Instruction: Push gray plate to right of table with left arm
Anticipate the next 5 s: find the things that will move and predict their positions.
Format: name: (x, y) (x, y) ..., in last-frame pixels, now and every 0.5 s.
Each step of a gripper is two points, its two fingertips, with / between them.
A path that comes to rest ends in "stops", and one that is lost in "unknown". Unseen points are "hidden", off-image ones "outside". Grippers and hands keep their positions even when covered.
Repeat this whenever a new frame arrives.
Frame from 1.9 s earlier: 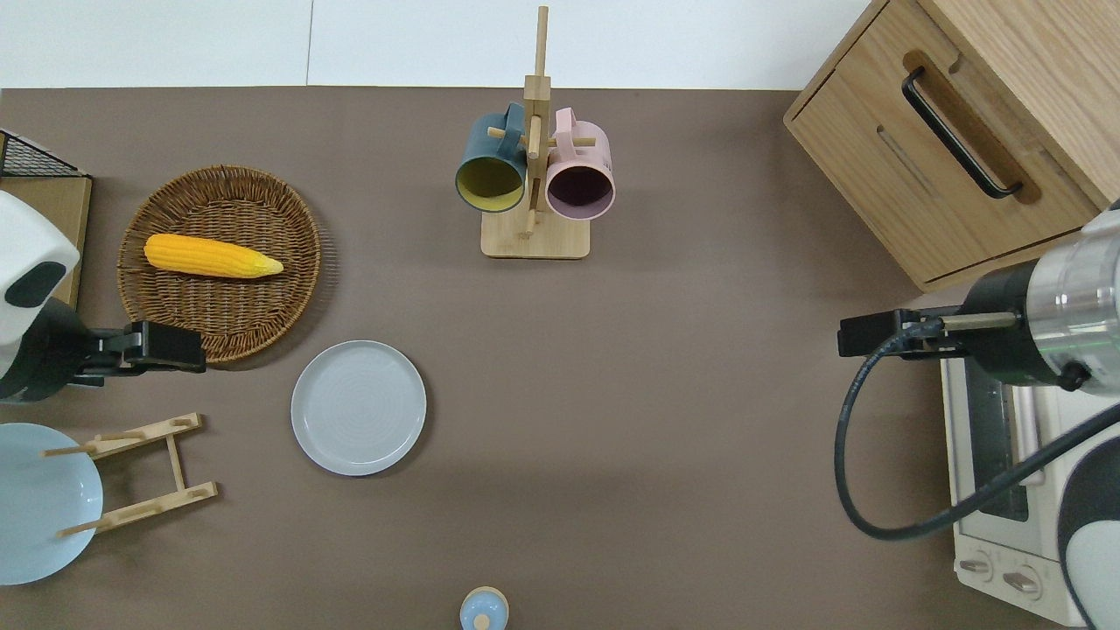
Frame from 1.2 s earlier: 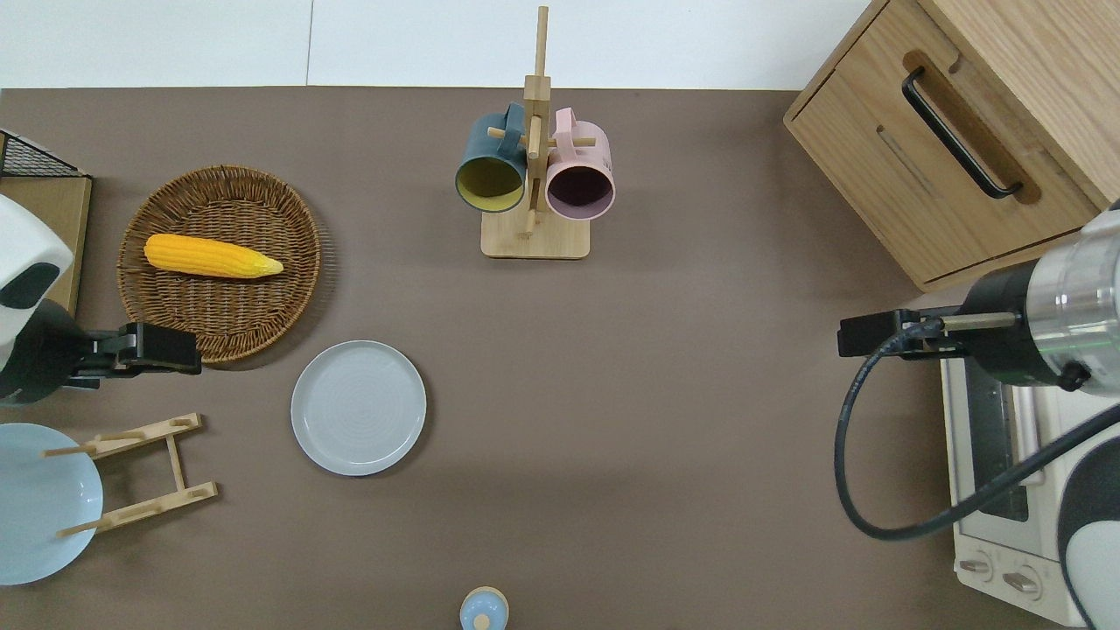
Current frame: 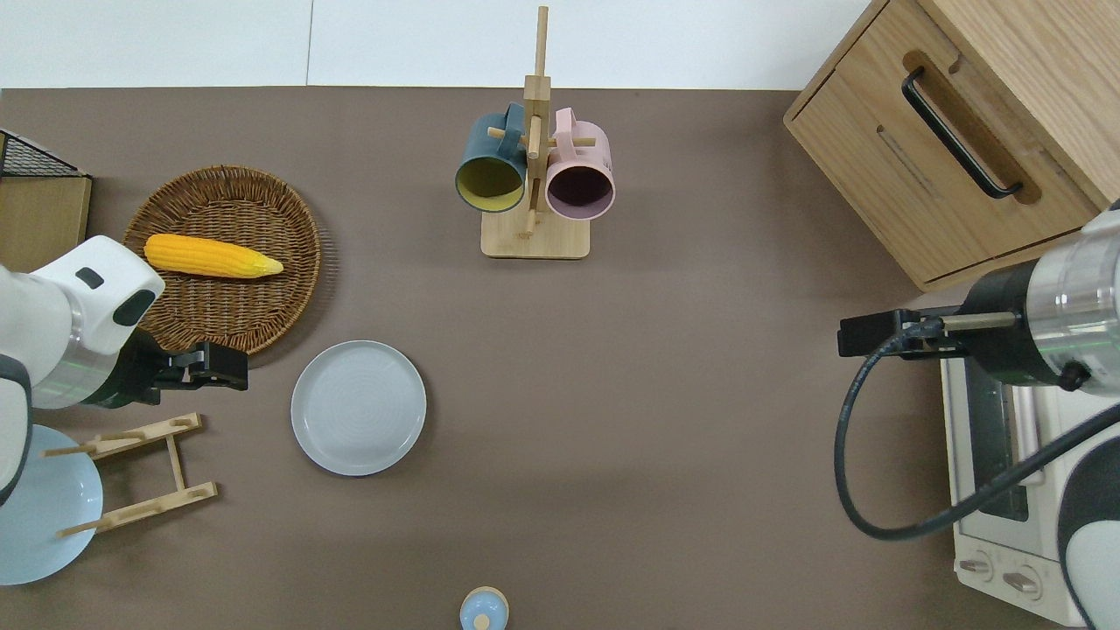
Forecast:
robot's left gripper: (242, 383)/(160, 398) (261, 382)/(184, 396) (277, 386)/(206, 399) (289, 399)/(220, 412) (307, 419)/(243, 432) (314, 427)/(253, 442) (323, 433)/(265, 449) (322, 433)/(277, 445) (313, 435)/(296, 440) (308, 435)/(304, 436) (308, 433)/(305, 434)

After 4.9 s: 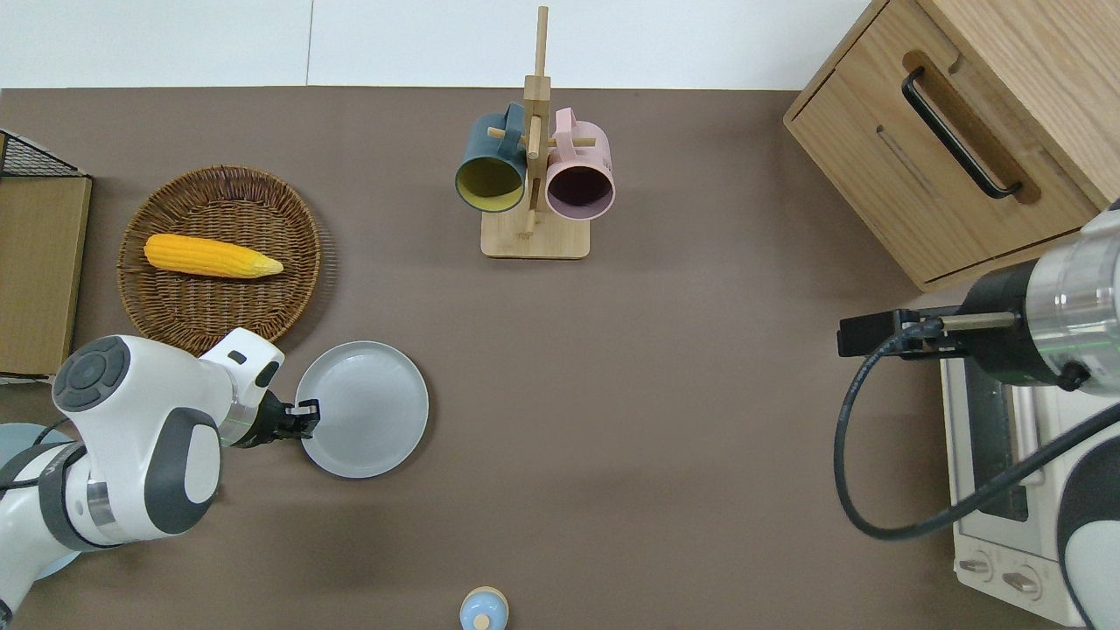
gray plate: (362, 409) (368, 412) (402, 415) (442, 418) (502, 419) (544, 421) (579, 424) (613, 424) (639, 424) (654, 426) (660, 427)
robot's left gripper: (308, 433)/(305, 434) (313, 434)/(311, 434) (341, 437)/(339, 438) (389, 440)/(387, 441) (449, 445)/(447, 446) (491, 449)/(489, 450) (522, 454)/(520, 455) (563, 454)/(561, 455) (585, 453)/(583, 454) (600, 457)/(598, 457) (605, 455)/(603, 456)

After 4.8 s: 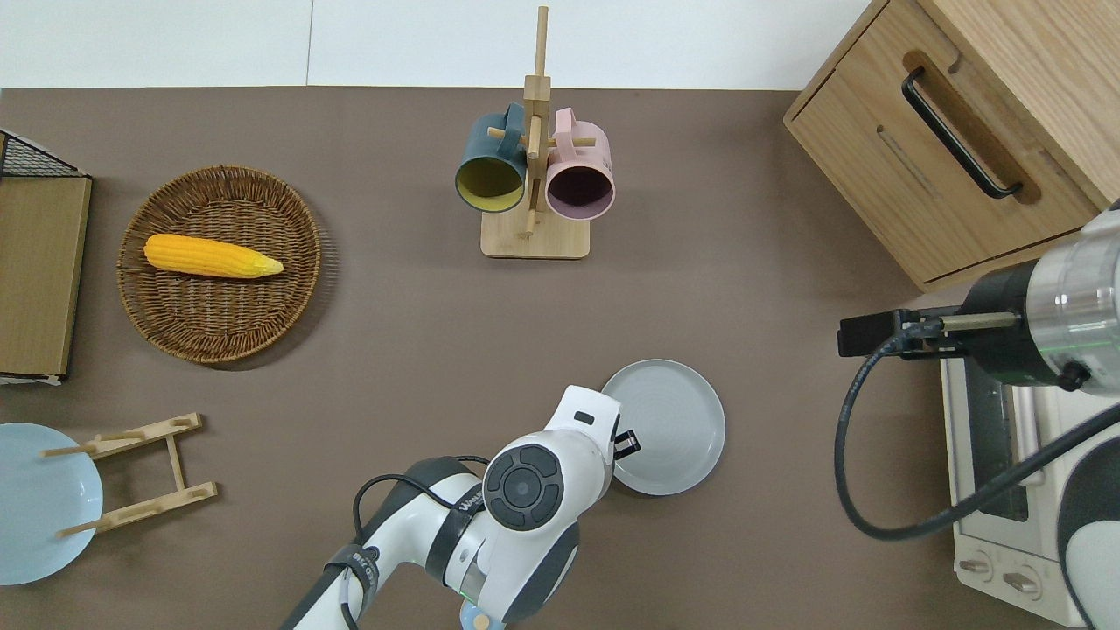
robot's left gripper: (605, 455)/(603, 456) (615, 450)/(591, 462) (622, 441)/(565, 462) (589, 423)/(530, 441) (535, 399)/(471, 416) (449, 372)/(382, 388) (381, 362)/(311, 377) (291, 346)/(210, 362) (225, 360)/(133, 379) (186, 378)/(84, 400) (178, 381)/(74, 404)

